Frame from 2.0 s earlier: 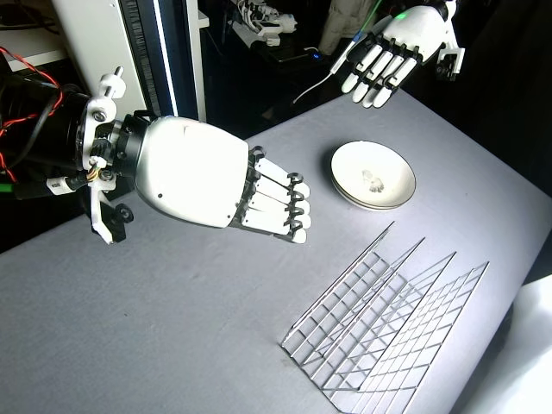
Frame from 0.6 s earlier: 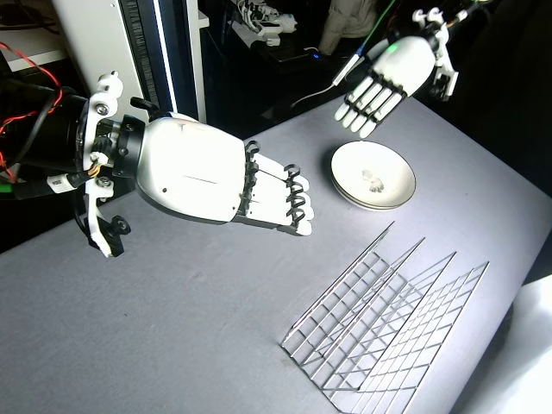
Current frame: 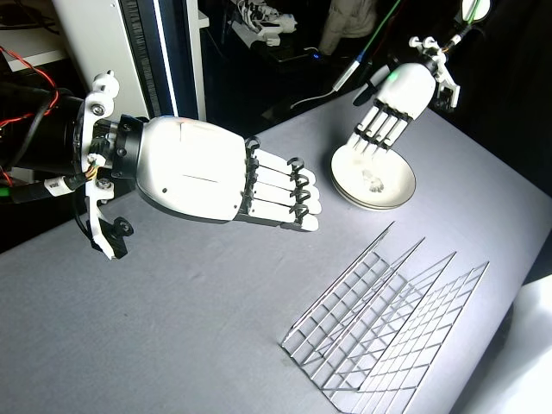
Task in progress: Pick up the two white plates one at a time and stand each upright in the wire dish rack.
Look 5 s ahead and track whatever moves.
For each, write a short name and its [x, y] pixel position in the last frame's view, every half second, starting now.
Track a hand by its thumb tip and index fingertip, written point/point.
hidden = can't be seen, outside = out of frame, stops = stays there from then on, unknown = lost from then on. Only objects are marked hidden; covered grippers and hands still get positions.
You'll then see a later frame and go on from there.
left robot hand: [207, 160]/[314, 179] [230, 174]/[325, 171] [271, 197]/[367, 162] [268, 201]/[362, 166] [274, 202]/[361, 168] [287, 205]/[364, 170] [302, 209]/[368, 171] [320, 211]/[381, 174] [330, 208]/[390, 178] [336, 202]/[390, 177] [342, 193]/[383, 172]
right robot hand: [356, 103]/[347, 150] [366, 111]/[361, 156] [370, 116]/[367, 161] [362, 120]/[363, 164] [350, 126]/[354, 168] [345, 128]/[351, 168] [341, 130]/[348, 168] [341, 130]/[348, 168] [341, 130]/[348, 168] [342, 129]/[350, 165] [345, 124]/[354, 158]

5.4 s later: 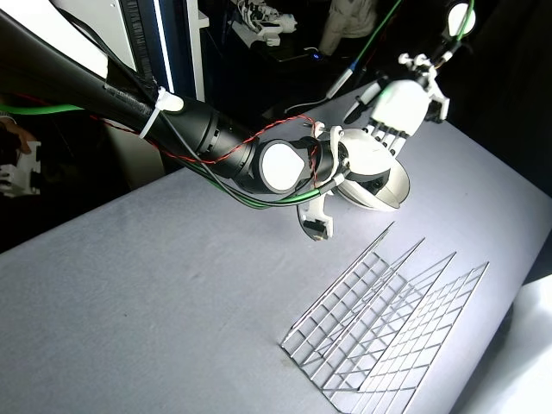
white plate: [363, 178] [362, 178] [370, 172] [371, 161] [395, 149] [419, 166] [425, 207] [400, 273] [381, 302] [367, 329] [359, 338]
wire dish rack: [386, 328] [386, 328] [386, 328] [386, 328] [386, 328] [386, 328] [386, 328] [386, 328] [386, 328] [382, 317] [379, 312]
left robot hand: [348, 186]/[377, 169] [348, 185]/[376, 169] [355, 177]/[387, 160] [355, 159]/[391, 146] [375, 141]/[417, 131] [398, 152]/[444, 146] [402, 192]/[453, 188] [377, 255]/[432, 252] [362, 280]/[412, 280] [347, 310]/[392, 306] [339, 318]/[383, 310]
right robot hand: [347, 121]/[357, 153] [367, 113]/[377, 152] [379, 105]/[391, 153] [385, 101]/[398, 153] [388, 100]/[400, 153] [389, 100]/[401, 153] [385, 101]/[397, 153] [373, 110]/[380, 156] [368, 119]/[376, 166] [372, 124]/[380, 170] [373, 127]/[383, 173]

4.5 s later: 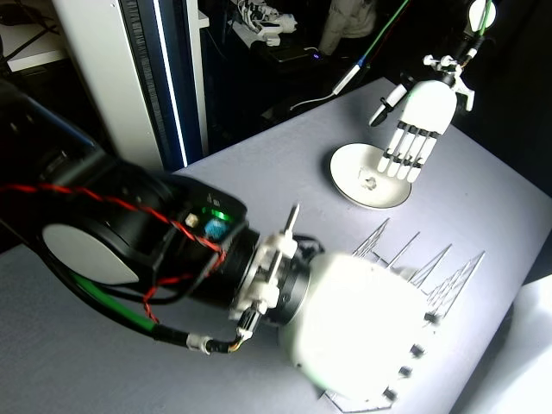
white plate: [367, 329] [359, 338] [370, 351] stops
white plate: [371, 176] [371, 176] [371, 176] [371, 176] [372, 176] [377, 176] [382, 175] [385, 175] stops
wire dish rack: [382, 317] [379, 312] [389, 324] stops
left robot hand: [347, 310]/[392, 306] [339, 318]/[383, 310] [344, 315]/[481, 307] [362, 277]/[532, 246] [359, 216]/[507, 165] [334, 179]/[442, 123] [319, 188]/[404, 142] [329, 195]/[402, 155] [338, 200]/[401, 166] [348, 200]/[406, 170] [354, 199]/[407, 173]

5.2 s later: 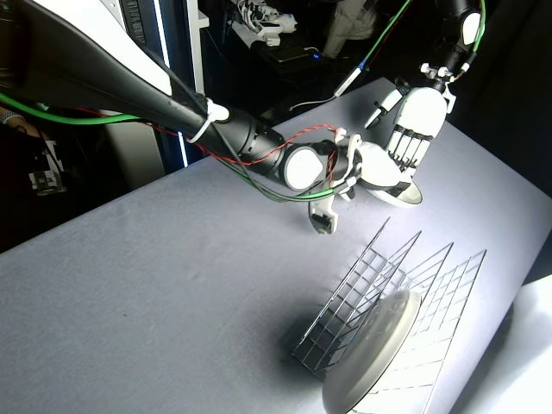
white plate: [386, 177] [386, 176] [383, 177] [379, 177] [383, 166] [397, 149] [419, 155] [412, 189] [395, 223] [385, 249] [385, 258]
left robot hand: [350, 196]/[398, 174] [362, 184]/[396, 169] [363, 181]/[394, 167] [362, 179]/[395, 164] [364, 166]/[401, 154] [379, 145]/[416, 135] [400, 145]/[442, 139] [393, 174]/[436, 172] [380, 206]/[420, 206] [370, 233]/[410, 233] [366, 244]/[409, 241]
right robot hand: [367, 127]/[382, 173] [366, 126]/[382, 173] [375, 125]/[392, 172] [389, 122]/[409, 170] [395, 119]/[411, 169] [395, 119]/[411, 169] [393, 119]/[409, 169] [391, 120]/[408, 169] stops

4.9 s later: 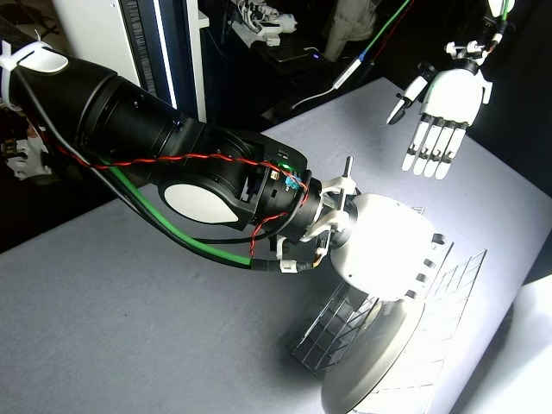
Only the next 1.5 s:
left robot hand: [367, 244]/[405, 241] [365, 244]/[423, 241] [375, 212]/[450, 203] [384, 185]/[473, 173]
right robot hand: [389, 122]/[405, 169] [387, 122]/[403, 169] [369, 108]/[385, 154] [354, 97]/[371, 142]

